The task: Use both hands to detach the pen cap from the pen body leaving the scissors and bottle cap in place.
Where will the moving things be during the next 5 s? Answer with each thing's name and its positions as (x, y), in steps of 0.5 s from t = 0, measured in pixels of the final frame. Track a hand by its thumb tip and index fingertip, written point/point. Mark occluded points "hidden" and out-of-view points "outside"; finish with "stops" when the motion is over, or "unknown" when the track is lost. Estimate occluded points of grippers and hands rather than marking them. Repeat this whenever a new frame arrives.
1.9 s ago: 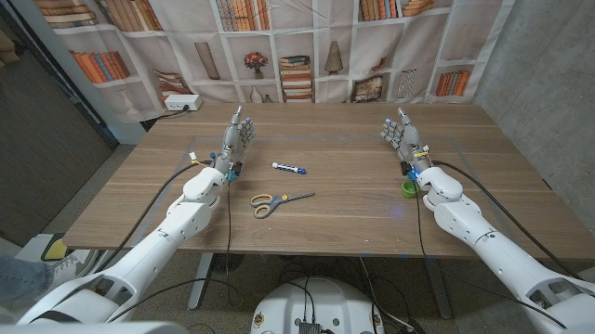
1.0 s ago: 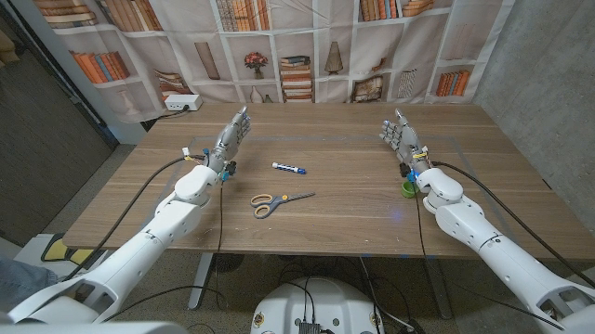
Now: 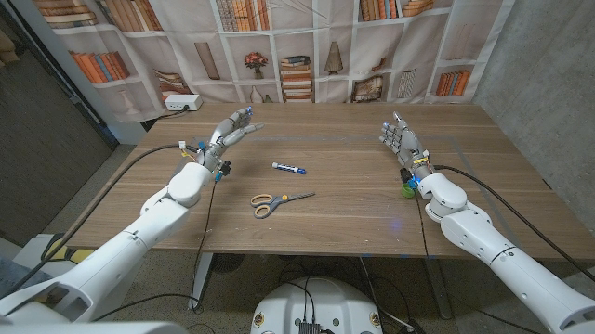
left robot hand: (263, 125)/(250, 109) (266, 130)/(255, 107) (268, 133)/(258, 108) (265, 135)/(260, 110) (266, 137)/(266, 115) (267, 139)/(272, 119) (270, 141)/(278, 124) (272, 146)/(283, 131) (273, 152)/(286, 138) (274, 159)/(288, 145) (277, 165)/(291, 152)

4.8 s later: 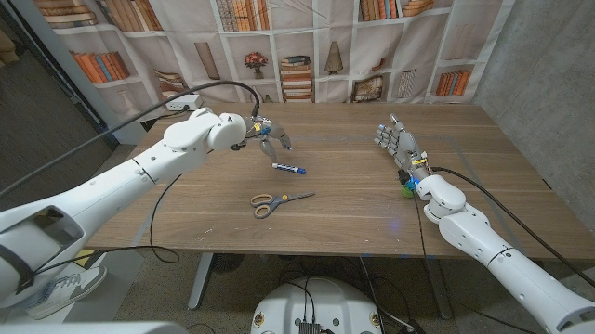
left robot hand: (276, 163)/(290, 149) (278, 169)/(292, 156) (281, 171)/(293, 161) (283, 172)/(294, 166) (284, 174)/(294, 168) (285, 175)/(295, 168) (286, 176)/(294, 168) (287, 176)/(294, 169) (290, 175)/(295, 169) (294, 174)/(298, 167) (298, 173)/(302, 167)

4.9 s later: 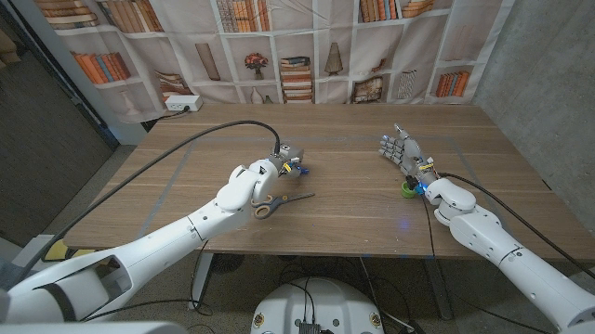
white marker pen body: (291, 165) (299, 170) (304, 167) (303, 152) (302, 138) (309, 129) (316, 128) (319, 130) (323, 129) stops
blue pen cap: (304, 171) (313, 174) (318, 169) (317, 152) (315, 134) (321, 121) (328, 118) (330, 119) (334, 119) (337, 118) (339, 119)
left robot hand: (297, 173)/(300, 166) (306, 177)/(309, 170) (311, 173)/(313, 166) (311, 156)/(310, 150) (310, 140)/(307, 134) (313, 130)/(314, 122) (318, 127)/(321, 119) (319, 128)/(324, 121) (322, 127)/(327, 120) (324, 127)/(330, 120) (326, 128)/(332, 121)
right robot hand: (395, 124)/(383, 137) (400, 121)/(388, 134) (404, 116)/(391, 128) (405, 108)/(392, 118) (404, 100)/(393, 107) (392, 95)/(394, 91) (377, 96)/(388, 78) (365, 101)/(375, 76) (355, 106)/(361, 79) (349, 110)/(352, 83) (345, 115)/(346, 89)

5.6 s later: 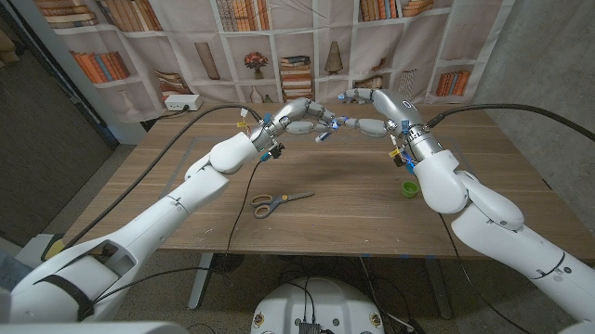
right robot hand: (341, 121)/(338, 96) (337, 122)/(336, 101) (337, 123)/(335, 103) (337, 123)/(337, 106) (338, 123)/(339, 109) (339, 123)/(340, 111) (340, 123)/(340, 112) (341, 123)/(341, 114) (344, 123)/(343, 114) (349, 121)/(346, 114) (356, 117)/(350, 113)

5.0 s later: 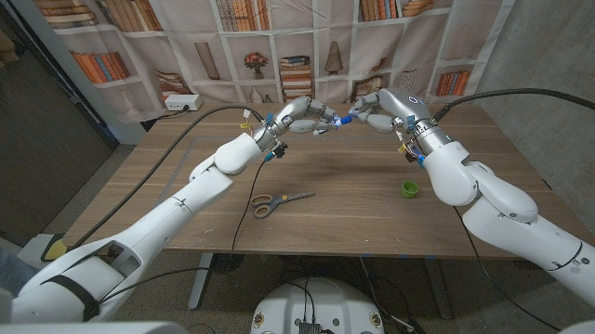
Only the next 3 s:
blue pen cap: (346, 120) (346, 120) (349, 121) (349, 122) (350, 121) (362, 120) (369, 117)
right robot hand: (356, 117)/(350, 113) (351, 127)/(344, 105) (345, 133)/(343, 114) (346, 129)/(347, 118) (348, 126)/(348, 116) (361, 124)/(359, 114) (368, 122)/(366, 113)

